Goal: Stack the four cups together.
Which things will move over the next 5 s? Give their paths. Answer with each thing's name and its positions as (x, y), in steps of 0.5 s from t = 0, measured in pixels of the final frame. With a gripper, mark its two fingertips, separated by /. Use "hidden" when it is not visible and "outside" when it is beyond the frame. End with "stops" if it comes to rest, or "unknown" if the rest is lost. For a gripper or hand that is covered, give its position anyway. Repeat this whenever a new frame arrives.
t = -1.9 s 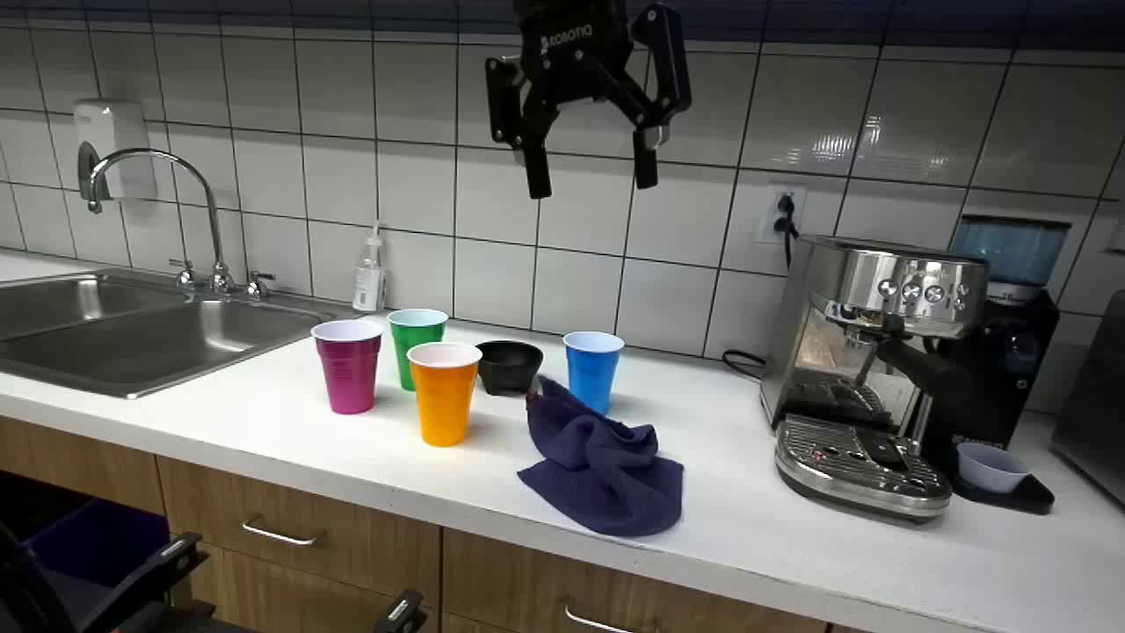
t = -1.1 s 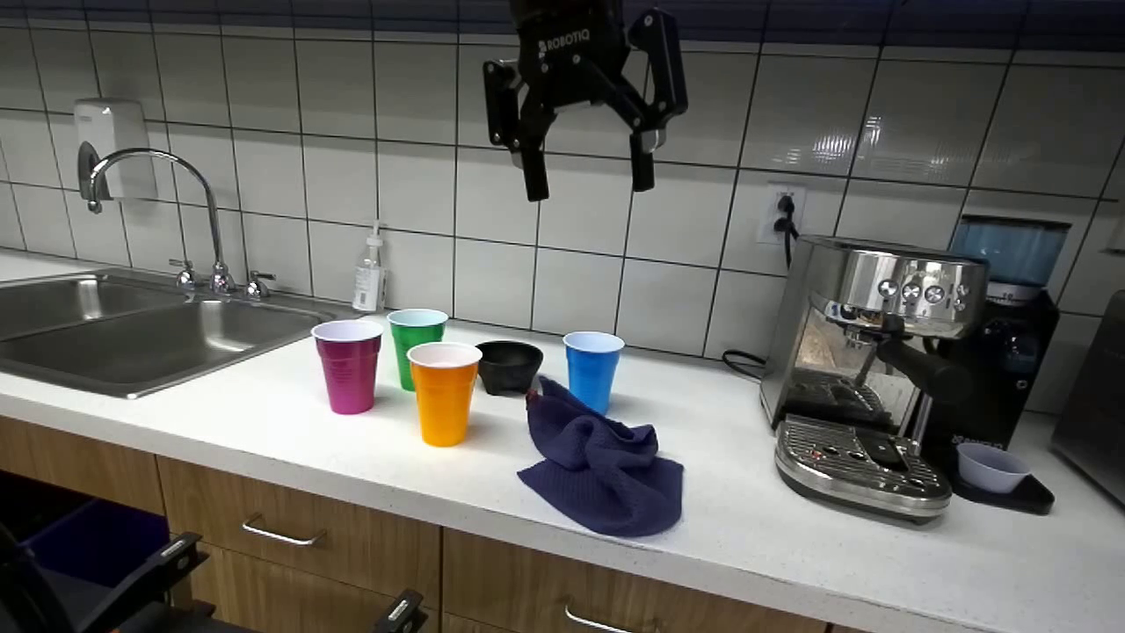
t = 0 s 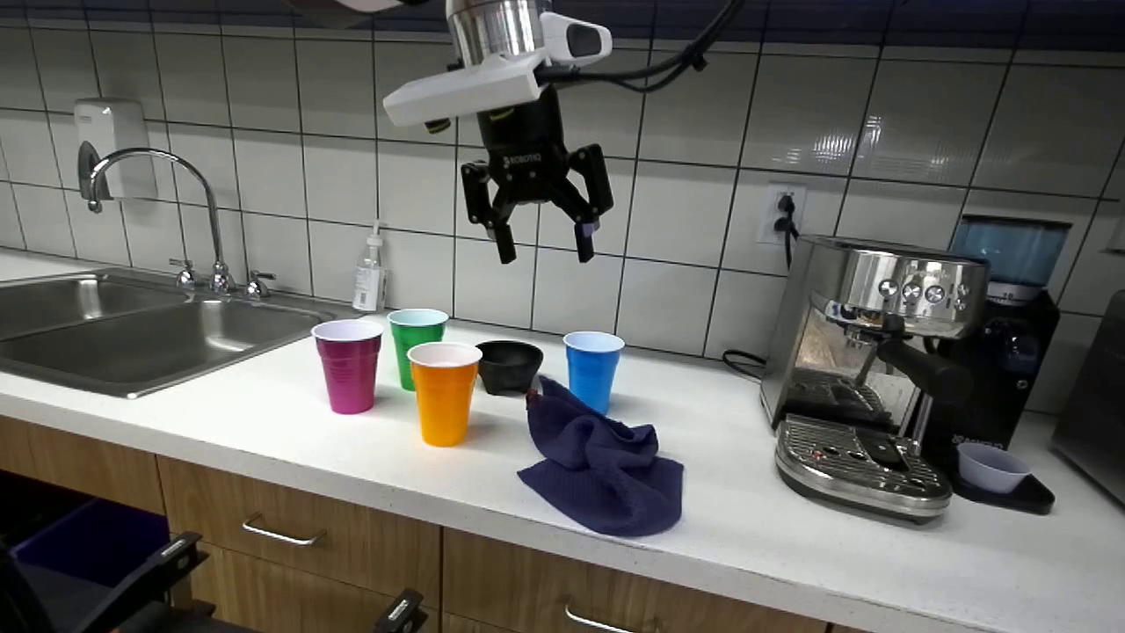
blue plastic cup: (592, 371) (592, 371) (592, 371) (592, 371) (592, 371) (592, 371) (592, 371) (592, 371) (594, 372) (598, 363) (593, 346)
gripper: (585, 259)/(511, 263) (597, 274)/(532, 275) (593, 285)/(534, 283) (594, 306)/(540, 303) (592, 326)/(540, 322) (594, 338)/(544, 333) (594, 347)/(545, 342) (588, 356)/(555, 353) (578, 356)/(574, 355) (579, 349)/(577, 349) (580, 323)/(578, 323)

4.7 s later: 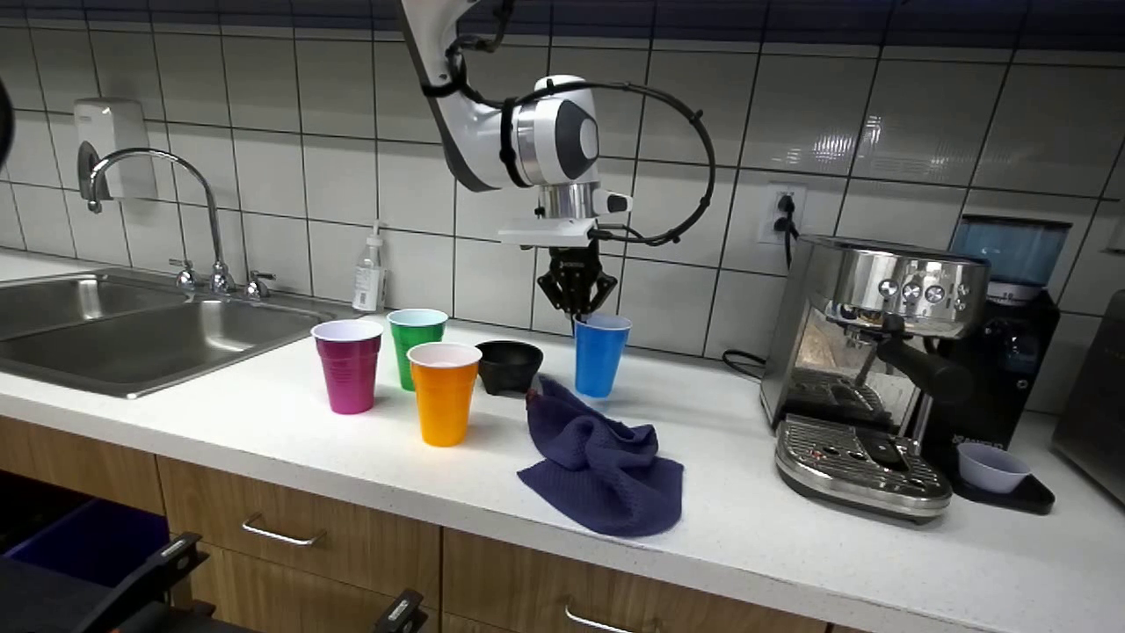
blue plastic cup: (599, 355) (588, 338) (576, 320) (551, 301) (510, 287) (477, 285) (457, 292) (443, 299) (444, 306) (445, 313) (447, 319)
gripper: (581, 336)/(579, 336) (576, 314)/(574, 313) (561, 296)/(559, 296) (532, 278)/(530, 278) (488, 260)/(485, 260) (445, 257)/(442, 256) (424, 266)/(421, 266) (420, 272)/(417, 272) (419, 279)/(417, 279) (421, 286)/(419, 285) (424, 290)/(422, 290)

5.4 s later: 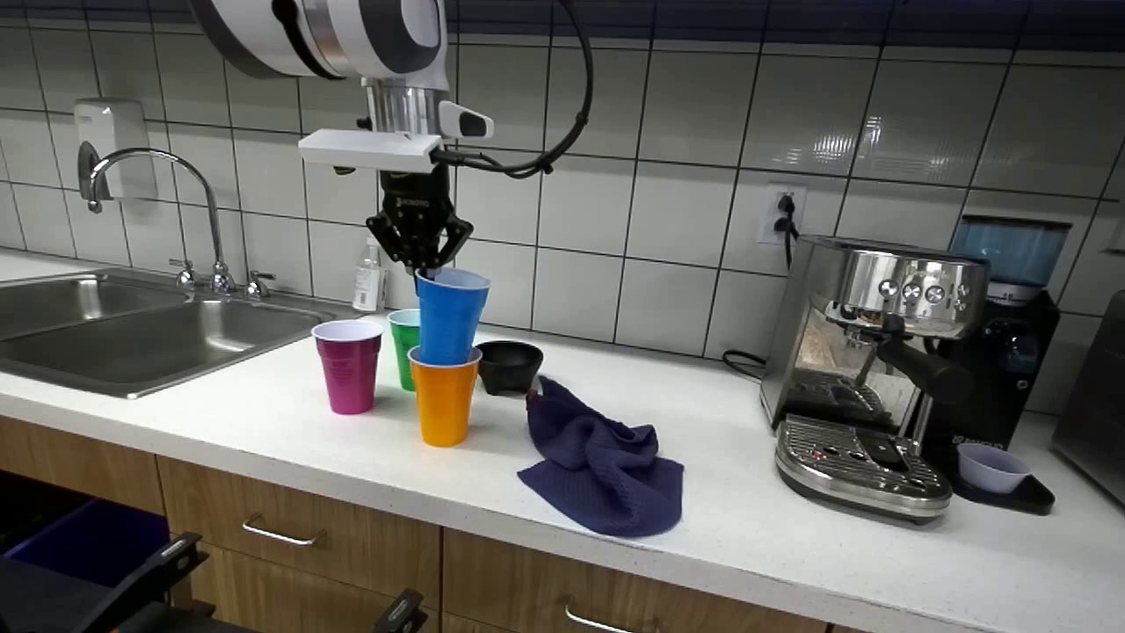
blue plastic cup: (448, 324) (446, 353) (443, 383) stops
gripper: (427, 295)/(424, 295) (440, 302)/(416, 299) (460, 291)/(399, 285) (453, 276)/(387, 271) (446, 271)/(380, 266) (446, 271)/(380, 267) (426, 267)/(359, 266) (398, 269)/(333, 271) (373, 288)/(309, 289) (364, 309)/(300, 309) (358, 326)/(294, 326)

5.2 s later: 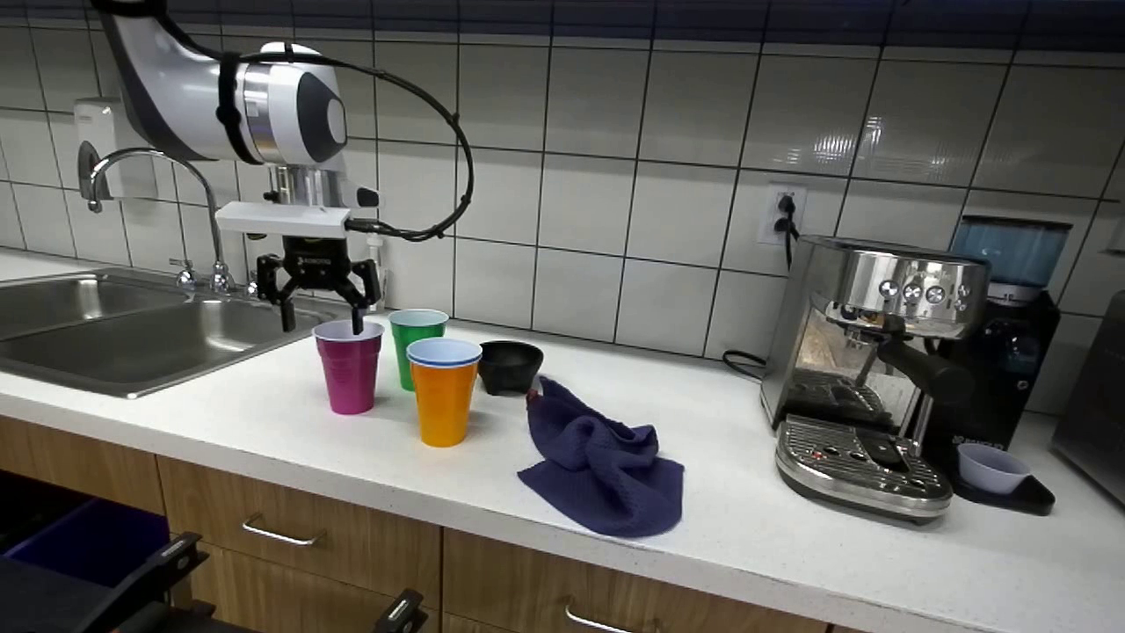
purple plastic cup: (348, 366) (348, 366) (344, 359) (338, 350) (330, 331) (335, 299) (359, 274) (376, 269) (390, 269) (402, 276) (414, 282)
gripper: (356, 332)/(291, 331) (349, 346)/(297, 345) (331, 351)/(317, 351) (319, 341)/(317, 341) (302, 316)/(299, 316) (307, 284)/(305, 284) (331, 260)/(329, 260) (346, 252)/(343, 252) (362, 251)/(360, 251) (380, 254)/(378, 254) (389, 266)/(386, 266)

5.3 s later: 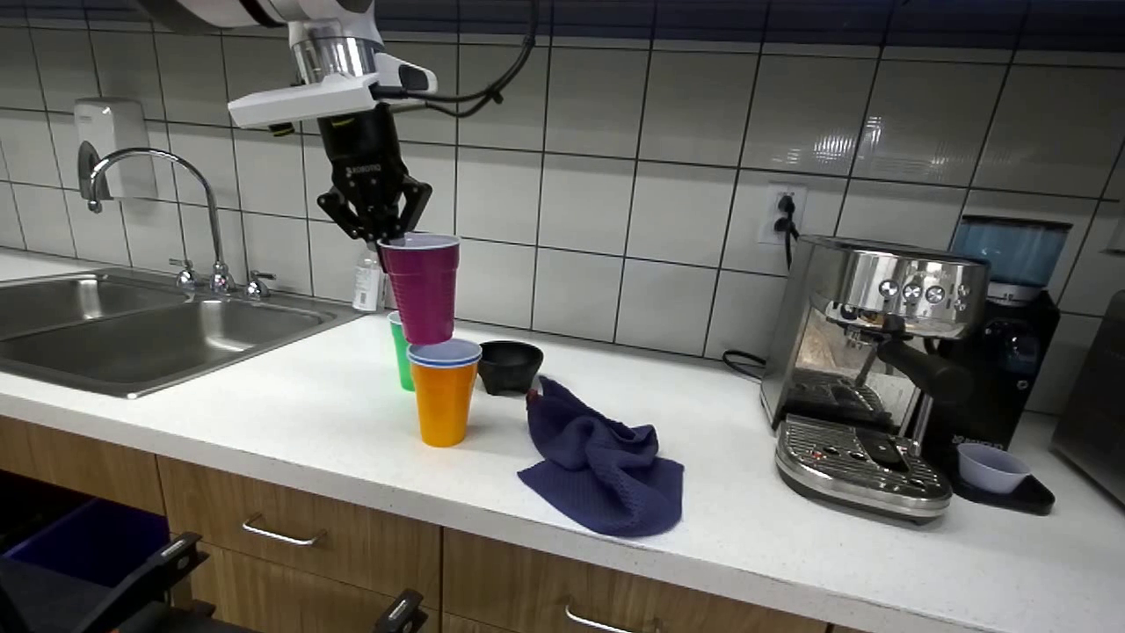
purple plastic cup: (422, 287) (435, 300) (442, 309) (443, 317) (444, 344) (445, 381) stops
gripper: (394, 271)/(392, 271) (409, 280)/(407, 280) (417, 288)/(415, 288) (416, 296)/(414, 297) (425, 304)/(408, 305) (442, 290)/(388, 292) (424, 281)/(361, 284) (417, 295)/(358, 297) (419, 312)/(364, 312) (421, 323)/(368, 321) (415, 330)/(374, 328)

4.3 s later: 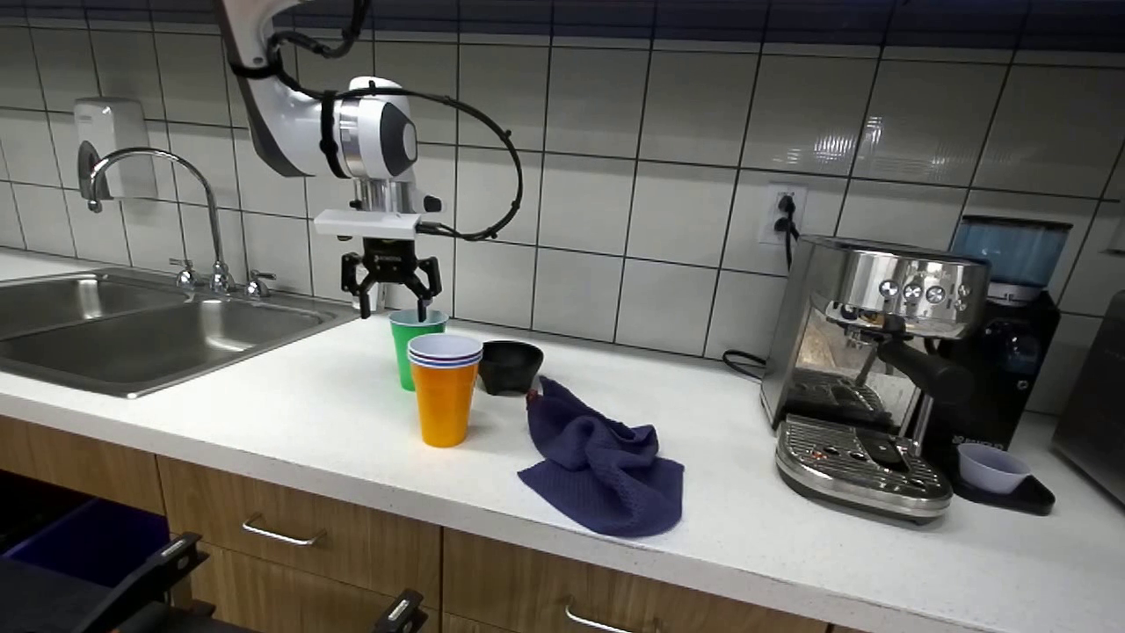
green plastic cup: (418, 348) (418, 348) (417, 348) (411, 332) (405, 316) (401, 298) (403, 276) (410, 275) (418, 283) (428, 290) (435, 296)
gripper: (421, 320)/(368, 319) (419, 328)/(369, 325) (405, 333)/(384, 332) (393, 327)/(391, 327) (382, 306)/(380, 306) (375, 280)/(372, 280) (376, 257)/(373, 257) (385, 249)/(382, 249) (390, 262)/(386, 262) (401, 269)/(398, 269) (409, 272)/(406, 272)

